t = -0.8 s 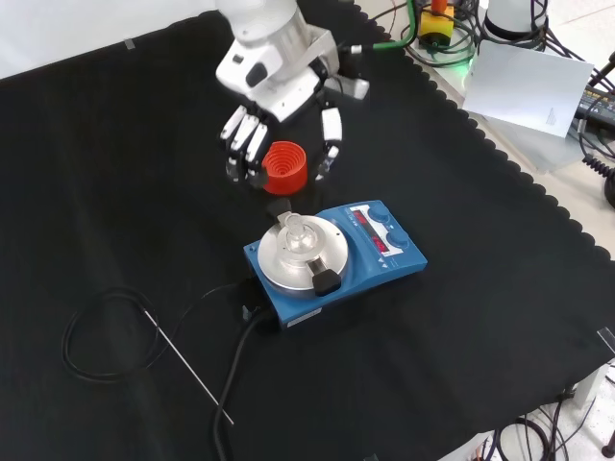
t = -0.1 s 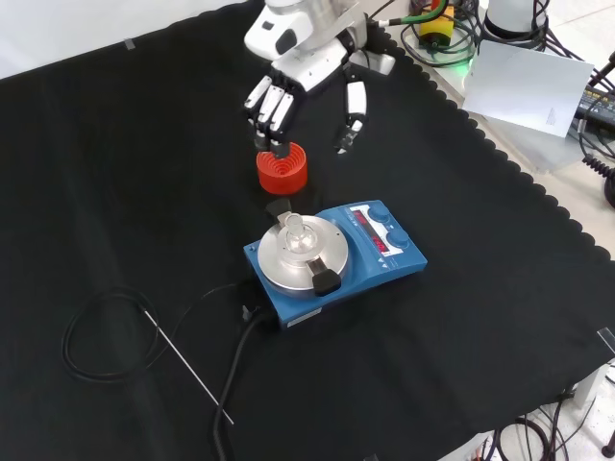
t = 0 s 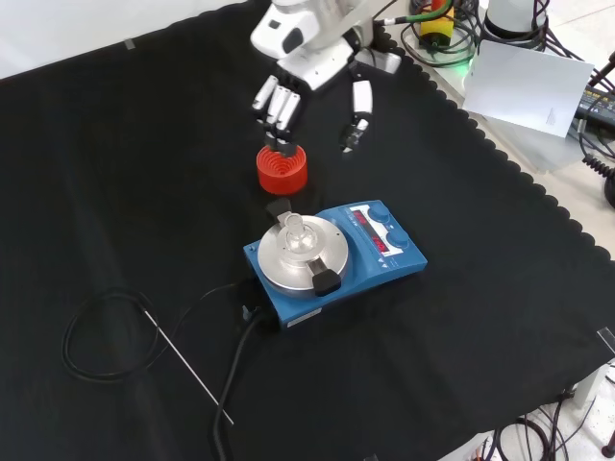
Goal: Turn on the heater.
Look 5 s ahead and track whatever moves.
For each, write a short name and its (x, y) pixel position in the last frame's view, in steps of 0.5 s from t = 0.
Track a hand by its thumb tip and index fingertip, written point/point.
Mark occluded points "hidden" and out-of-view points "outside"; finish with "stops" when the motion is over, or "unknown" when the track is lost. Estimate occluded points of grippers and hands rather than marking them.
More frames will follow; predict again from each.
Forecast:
white robot hand: (345, 150)/(289, 153) (384, 152)/(336, 159) (406, 152)/(361, 166) (417, 164)/(372, 184) (428, 177)/(382, 202) (434, 185)/(387, 215) (431, 188)/(385, 221) (434, 191)/(390, 227) (439, 195)/(394, 232) stops

